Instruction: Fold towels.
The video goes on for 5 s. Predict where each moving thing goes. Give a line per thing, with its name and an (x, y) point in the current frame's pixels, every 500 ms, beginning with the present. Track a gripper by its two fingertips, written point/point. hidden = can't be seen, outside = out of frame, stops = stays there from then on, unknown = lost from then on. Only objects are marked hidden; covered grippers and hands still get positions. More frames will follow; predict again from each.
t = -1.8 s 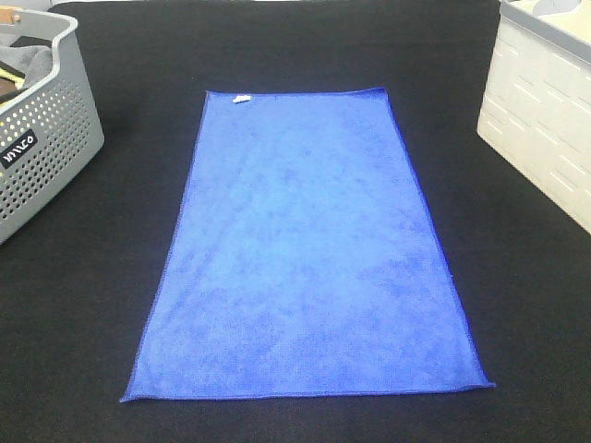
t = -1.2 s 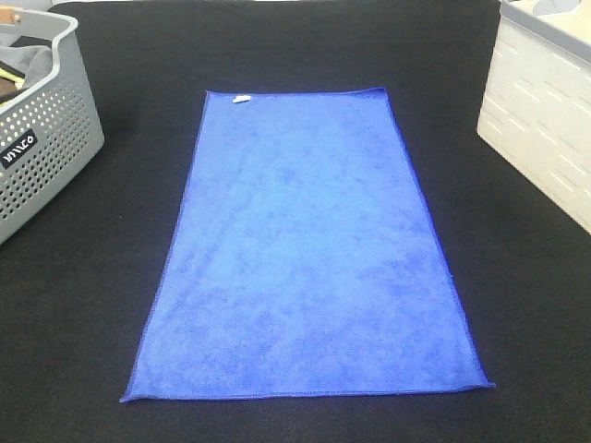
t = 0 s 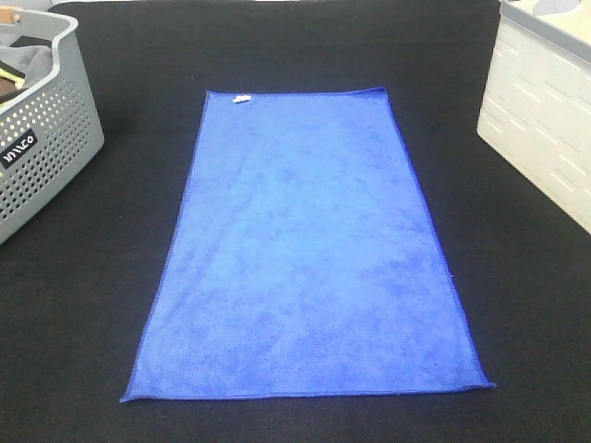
left gripper: outside outside outside outside outside outside outside (151, 314)/(114, 341) (182, 316)/(146, 338) (187, 323)/(169, 335) (174, 339)/(170, 344)
right gripper: outside outside outside outside outside outside outside (437, 318)/(496, 345) (399, 324)/(456, 349) (402, 340)/(431, 352) (422, 359)/(429, 363)

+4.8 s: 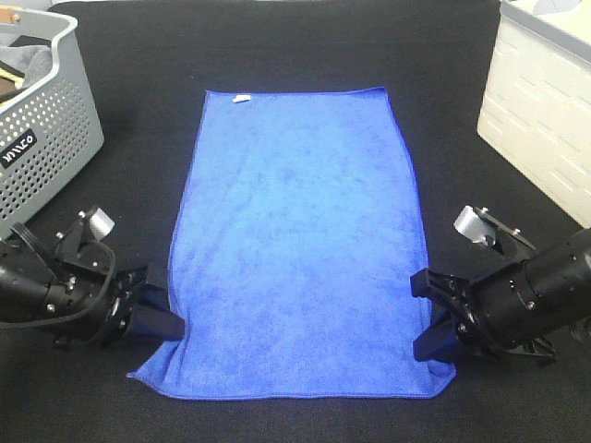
blue towel: (298, 258) (298, 283) (297, 312) (294, 281) (295, 230) (295, 198) (295, 178) (295, 184) stops
left gripper: (184, 328)/(179, 332) (155, 372)/(151, 377) (123, 426)/(120, 433) (136, 343)/(132, 349) (151, 226)/(146, 231) (167, 156)/(163, 160) (185, 108)/(178, 113) (202, 105)/(175, 119) (198, 127)/(167, 142) (194, 149)/(158, 165) (196, 176)/(169, 187)
right gripper: (415, 351)/(422, 353) (436, 385)/(443, 390) (459, 430)/(465, 435) (441, 338)/(448, 343) (412, 201)/(418, 205) (388, 138)/(395, 143) (369, 108)/(378, 113) (358, 113)/(390, 126) (373, 132)/(414, 150) (387, 152)/(437, 175) (389, 172)/(426, 189)

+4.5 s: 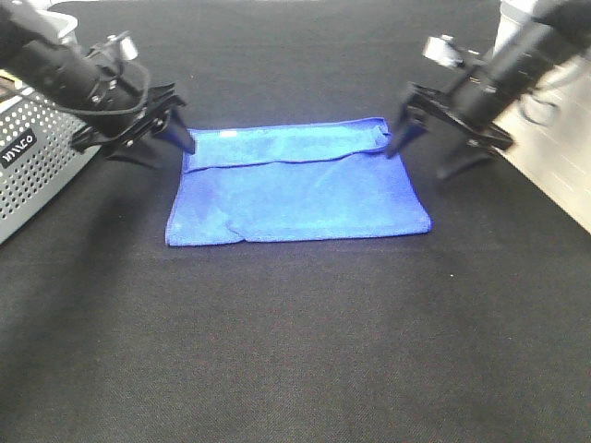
blue towel: (295, 184) (295, 184) (294, 184) (293, 186) (283, 225) (278, 230) (277, 214) (278, 200) stops
left gripper: (194, 150)/(158, 166) (196, 178)/(170, 188) (198, 205)/(182, 211) (198, 233)/(191, 234) (161, 273)/(155, 275) (151, 263)/(144, 265) (156, 218)/(150, 220) (166, 183)/(160, 185) (178, 185)/(149, 192) (188, 191)/(136, 205) (184, 205)/(150, 216)
right gripper: (388, 153)/(439, 176) (389, 174)/(425, 189) (391, 194)/(412, 203) (394, 216)/(400, 217) (412, 252)/(418, 254) (413, 247)/(419, 249) (406, 208)/(412, 210) (395, 180)/(402, 181) (383, 181)/(410, 194) (377, 173)/(427, 196) (380, 168)/(430, 189)

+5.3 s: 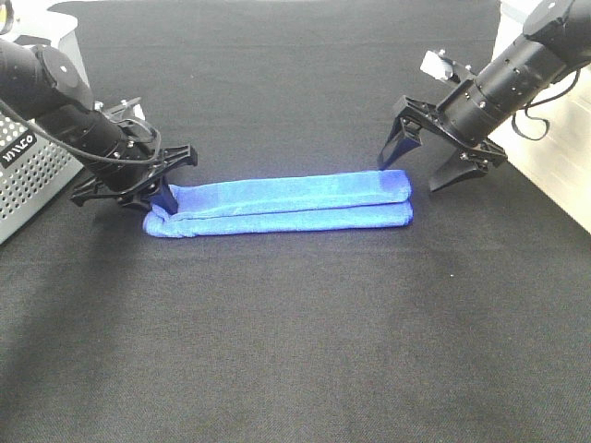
blue towel: (280, 205) (268, 204) (250, 195) (284, 195) (294, 200) (295, 202) stops
left gripper: (175, 210)/(168, 213) (158, 202)/(151, 205) (156, 143)/(149, 146) (269, 151)/(261, 154) (351, 143)/(318, 163) (349, 107)/(307, 131) (252, 45)/(212, 68) (227, 46)/(187, 68) (227, 50)/(187, 71) (226, 54)/(187, 74) outside
right gripper: (380, 167)/(430, 188) (380, 167)/(430, 188) (380, 168)/(430, 189) (377, 170)/(427, 194) (376, 171)/(426, 196) (354, 156)/(402, 187) (248, 129)/(300, 169) (230, 164)/(277, 196) (274, 177)/(321, 205) (307, 164)/(355, 192) (353, 110)/(412, 134)

